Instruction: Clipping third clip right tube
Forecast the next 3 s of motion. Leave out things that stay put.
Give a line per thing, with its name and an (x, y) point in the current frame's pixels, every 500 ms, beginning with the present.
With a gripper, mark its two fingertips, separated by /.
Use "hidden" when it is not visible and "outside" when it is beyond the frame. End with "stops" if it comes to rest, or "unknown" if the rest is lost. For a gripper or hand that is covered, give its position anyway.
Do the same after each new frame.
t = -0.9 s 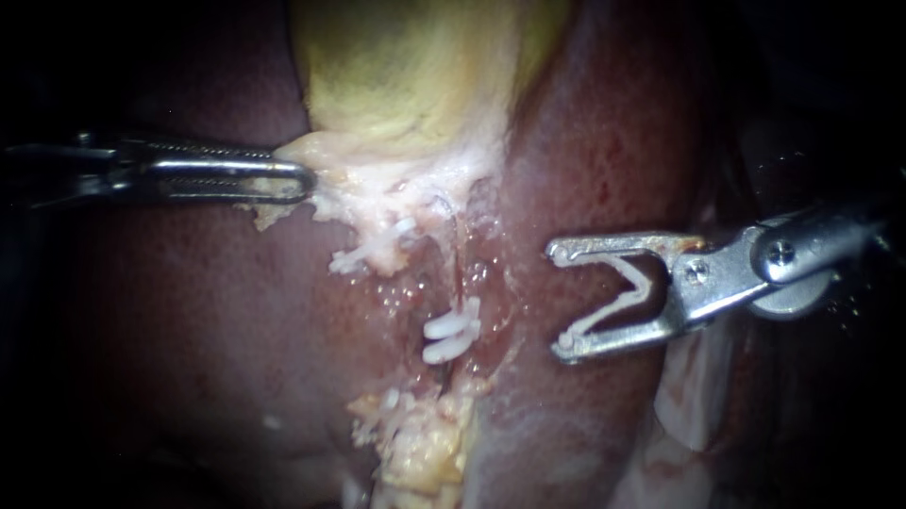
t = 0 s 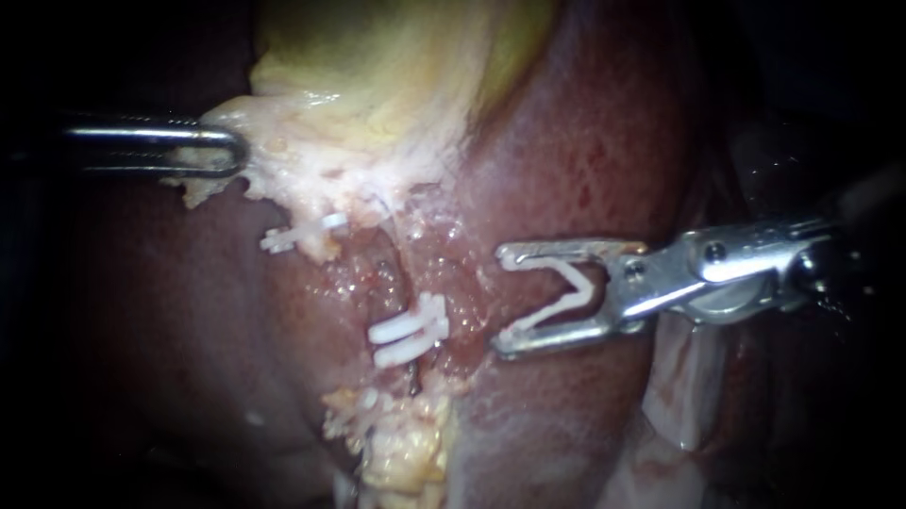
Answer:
white surgical clip: (549, 296) (462, 286) (405, 263) stops
right gripper: (498, 254)/(495, 348) (416, 247)/(403, 328) (362, 233)/(347, 305) (355, 229)/(341, 301) (350, 237)/(339, 295) (344, 245)/(337, 289) (338, 253)/(335, 283)

